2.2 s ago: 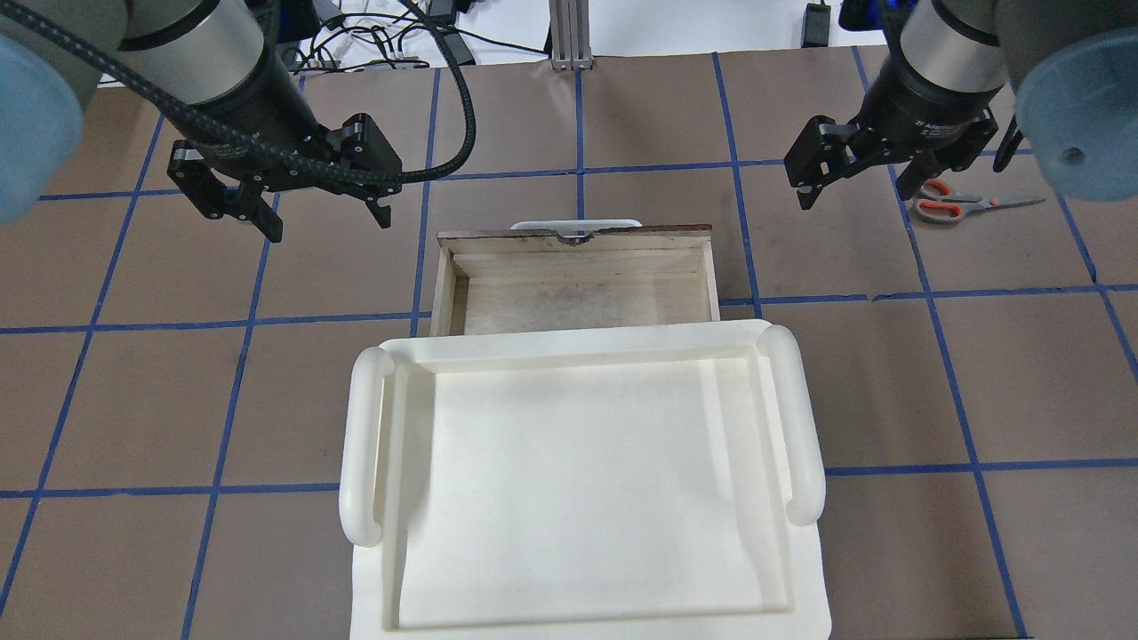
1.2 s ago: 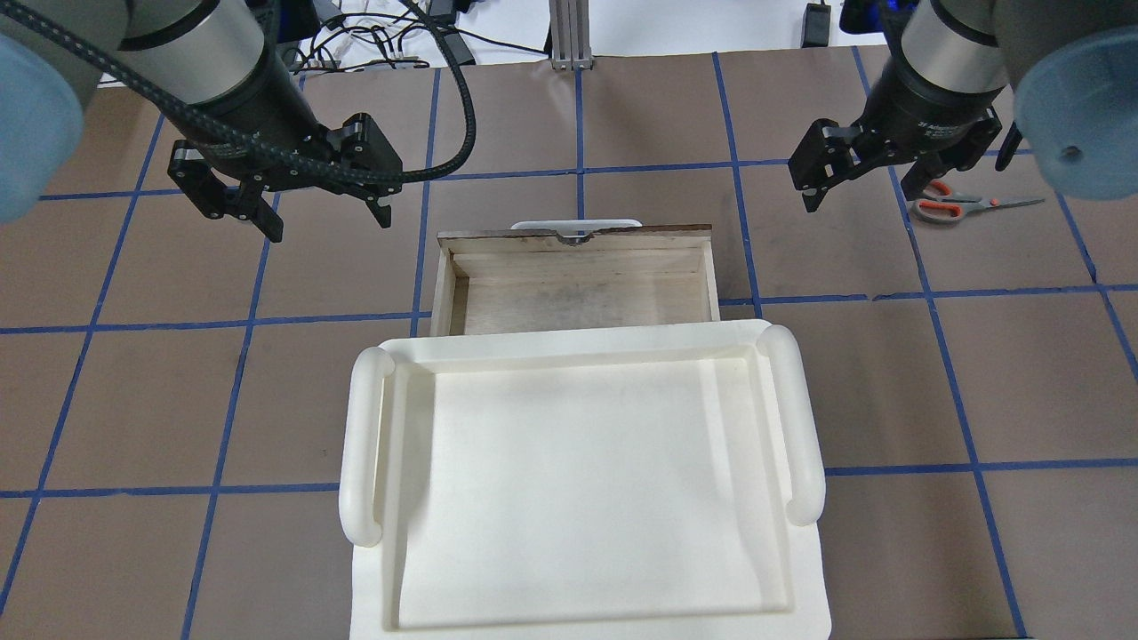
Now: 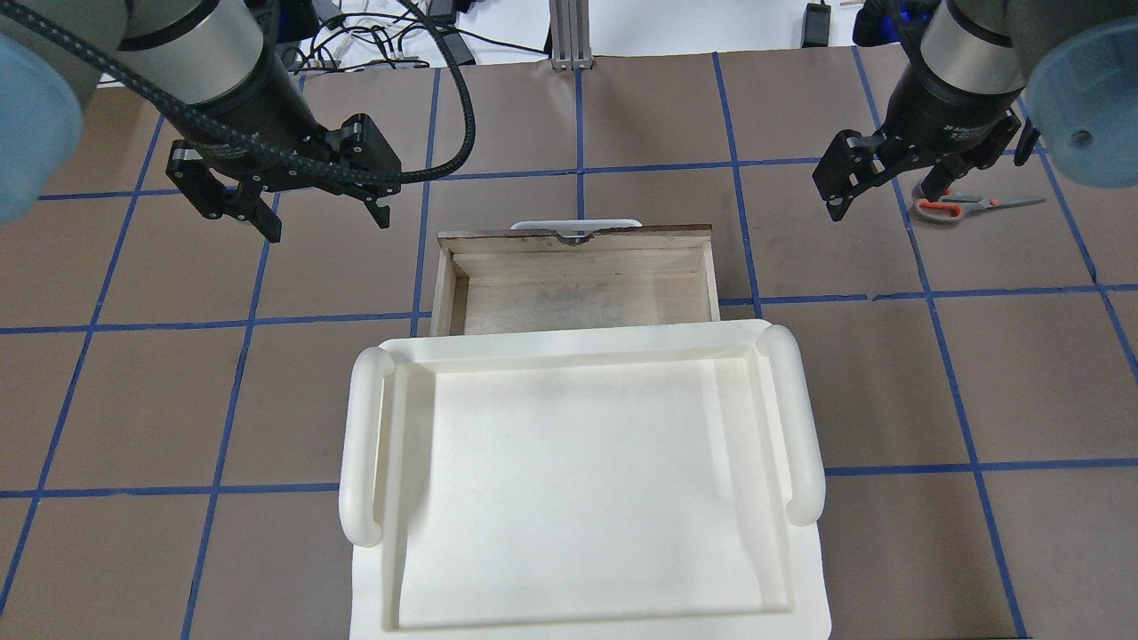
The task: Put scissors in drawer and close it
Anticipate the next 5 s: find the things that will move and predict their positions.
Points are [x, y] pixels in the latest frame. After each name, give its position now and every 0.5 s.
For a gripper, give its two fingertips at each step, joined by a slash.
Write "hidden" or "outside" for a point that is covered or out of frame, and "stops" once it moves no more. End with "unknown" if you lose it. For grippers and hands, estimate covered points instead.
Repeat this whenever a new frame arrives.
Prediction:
robot's right gripper: [836, 213]/[923, 196] [904, 217]/[975, 183] [984, 206]/[1027, 156] [1035, 203]/[1047, 145] [1040, 207]/[1038, 150] [1029, 209]/[1022, 153] [1007, 225]/[997, 172] [1000, 220]/[988, 171] [996, 219]/[982, 171] [986, 228]/[971, 183] [983, 236]/[967, 193]

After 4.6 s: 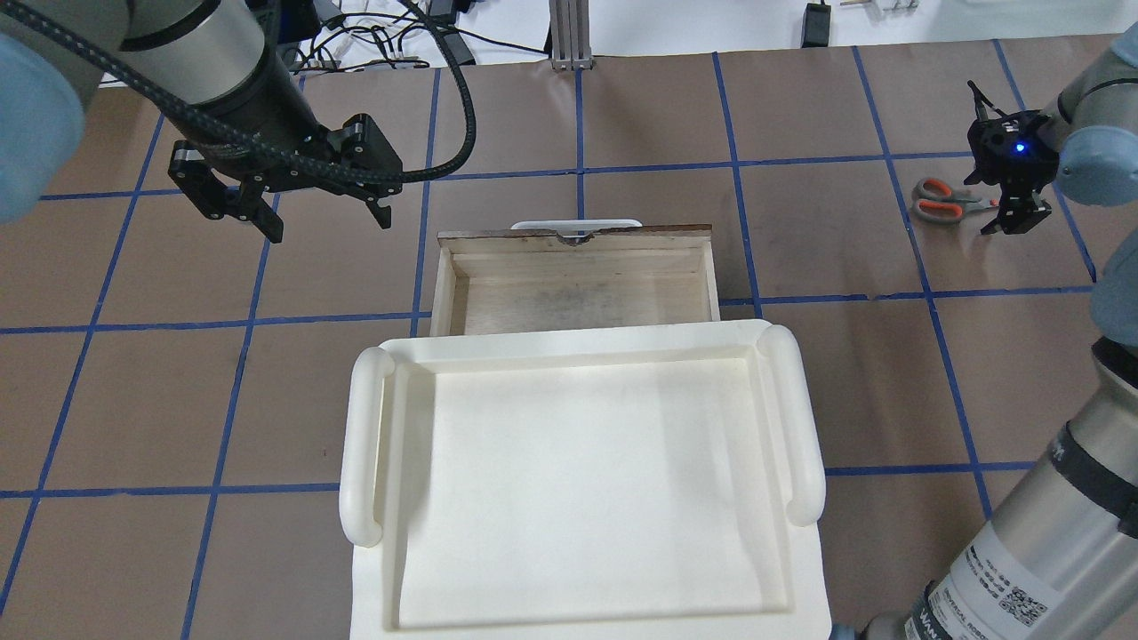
robot's right gripper: [985, 230]/[970, 185] [982, 236]/[967, 194] [976, 226]/[968, 207] [979, 194]/[977, 189] [977, 191]/[972, 180] [985, 220]/[960, 175] [982, 232]/[955, 188] [983, 241]/[957, 197] [981, 241]/[958, 203] [977, 233]/[966, 216] [990, 212]/[980, 194]

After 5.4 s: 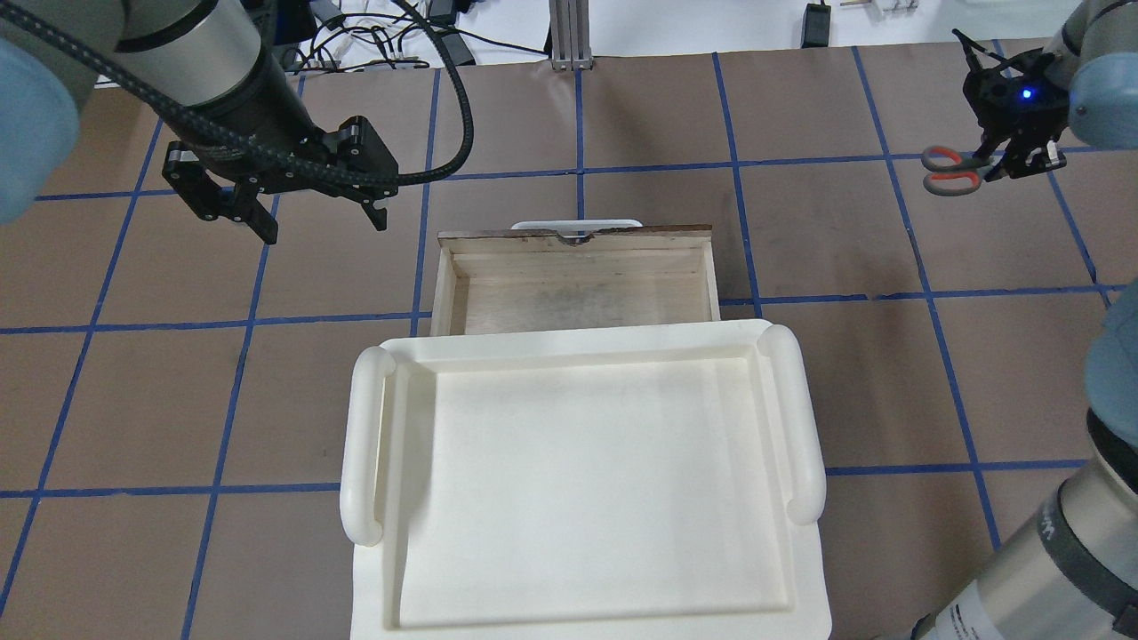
scissors with orange and gray handles: [980, 167] [905, 137] [779, 151] [646, 211] [588, 256] [559, 288] [549, 306] stops
robot's left gripper: [278, 234]/[378, 220] [278, 234]/[378, 220] [278, 234]/[378, 221] [278, 234]/[378, 221] [278, 234]/[378, 221] [278, 234]/[378, 220] [278, 234]/[378, 221] [279, 235]/[378, 221] [309, 194]/[401, 178] [404, 156]/[485, 140] [484, 149]/[555, 136]
robot's right gripper: [989, 176]/[978, 158] [921, 143]/[910, 122] [783, 169]/[777, 146] [657, 228]/[654, 204] [584, 284]/[583, 260] [558, 305]/[558, 282] [556, 305]/[557, 263] [618, 243]/[653, 179] [731, 180]/[810, 151] [769, 178]/[860, 167] [763, 152]/[855, 151]

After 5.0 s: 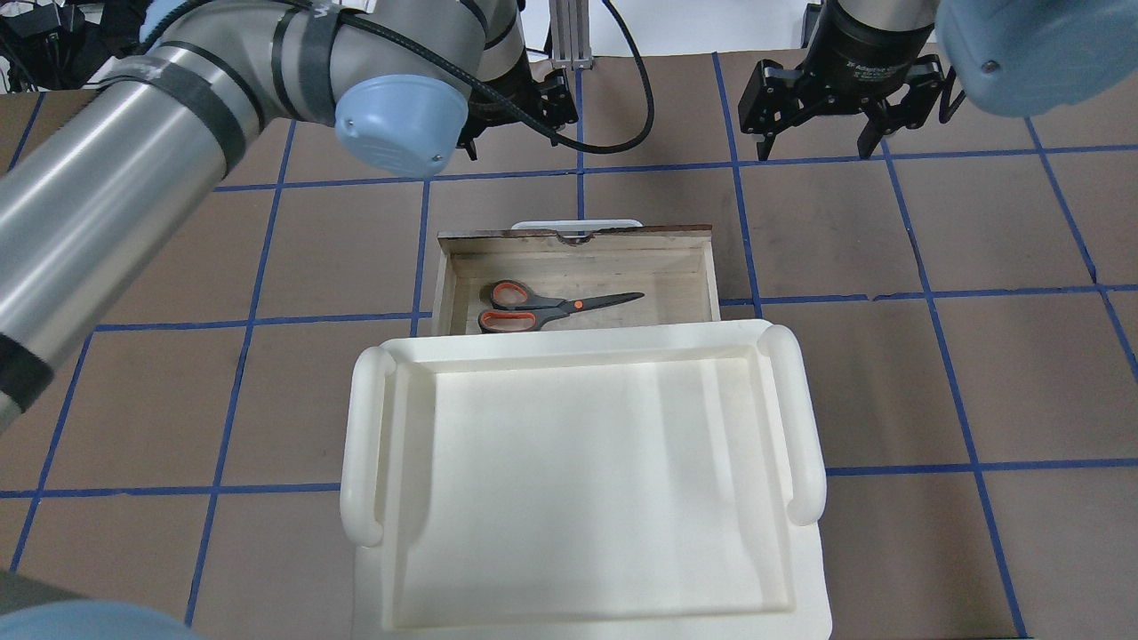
wooden drawer with white handle: [574, 288] [574, 288] [574, 288] [574, 296] [573, 317] [573, 345] [573, 373] [573, 391] hidden hidden hidden
robot's left gripper: [481, 148]/[554, 135] [514, 175]/[580, 169] [531, 205]/[595, 203] [532, 228]/[598, 227] [528, 248]/[596, 248] [527, 284]/[596, 285] [526, 323]/[596, 322] [520, 347]/[593, 343] [517, 359]/[590, 353] [520, 297]/[592, 286] [453, 209]/[535, 197]

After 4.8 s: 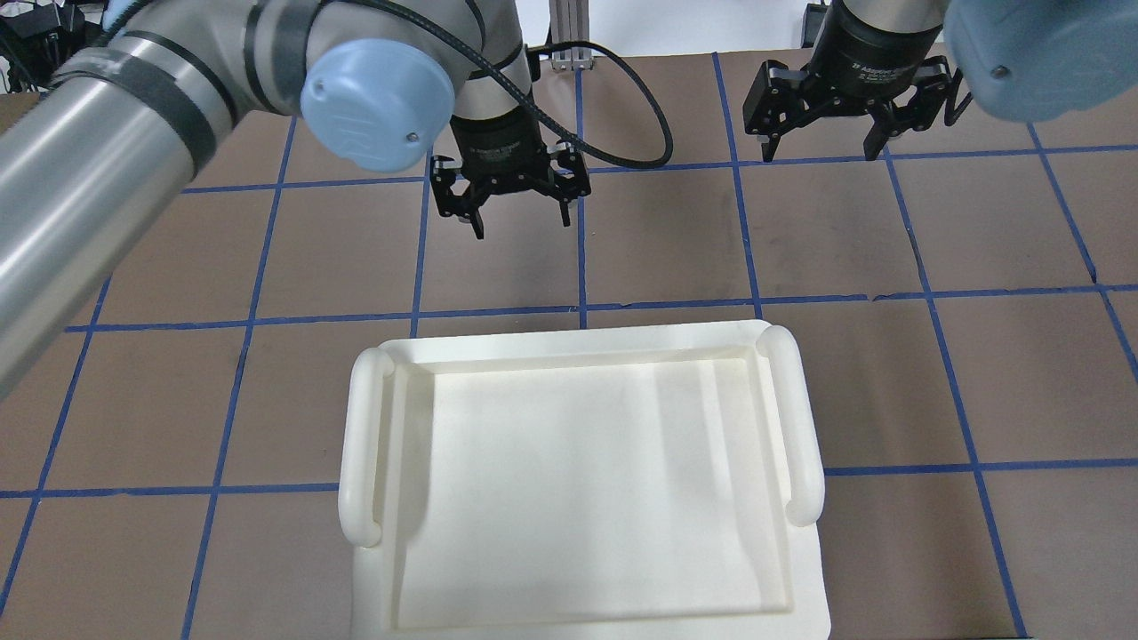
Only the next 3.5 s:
robot's left gripper: [484, 232]/[562, 219] [362, 183]/[456, 172] [296, 190]/[393, 177] [288, 190]/[387, 178] stops
robot's right gripper: [769, 154]/[863, 154] [771, 152]/[865, 151] [771, 153]/[866, 152] [772, 161]/[866, 159] [776, 165]/[871, 164] [778, 182]/[874, 178] stops

